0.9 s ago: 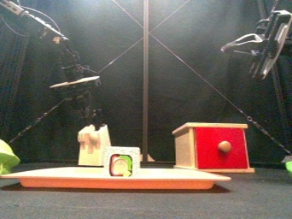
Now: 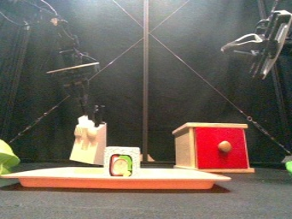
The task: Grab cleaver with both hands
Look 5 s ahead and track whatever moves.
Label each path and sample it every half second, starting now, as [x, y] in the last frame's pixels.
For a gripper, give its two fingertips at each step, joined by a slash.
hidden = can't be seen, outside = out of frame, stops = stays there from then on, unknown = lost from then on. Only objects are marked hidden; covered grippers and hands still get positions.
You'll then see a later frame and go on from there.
white cleaver with black handle: [85, 127] [81, 116] [77, 104] [71, 94] [100, 75] [141, 53] [154, 56] [149, 54] [148, 51] [147, 47] [146, 42]
robot's left gripper: [82, 101]/[89, 100] [76, 91]/[83, 89] [68, 76]/[76, 74] [59, 67]/[65, 63] [78, 50]/[82, 43] [109, 23]/[109, 14] [120, 26]/[118, 18] [113, 29]/[111, 20] [112, 29]/[111, 23] [110, 29]/[110, 22] [108, 23]/[108, 15]
robot's right gripper: [230, 43]/[228, 50] [230, 42]/[228, 49] [230, 43]/[228, 50] [230, 43]/[228, 50] [229, 45]/[227, 52] [226, 49]/[224, 56] [222, 51]/[221, 58] [219, 18]/[217, 27] [212, 19]/[212, 28] [207, 4]/[208, 13] [199, 24]/[201, 31]

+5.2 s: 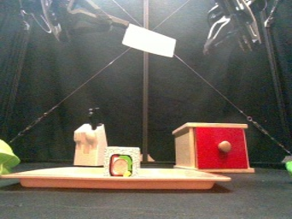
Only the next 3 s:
white cleaver with black handle: [145, 39] [146, 33] [146, 28] stops
robot's left gripper: [106, 22]/[105, 13] [105, 18]/[104, 8] [103, 13]/[101, 2] stops
robot's right gripper: [206, 39]/[209, 46] [200, 20]/[200, 33] [195, 6]/[189, 35] [185, 16]/[178, 41] [179, 17]/[173, 42] [174, 18]/[170, 36] [172, 27]/[171, 30]

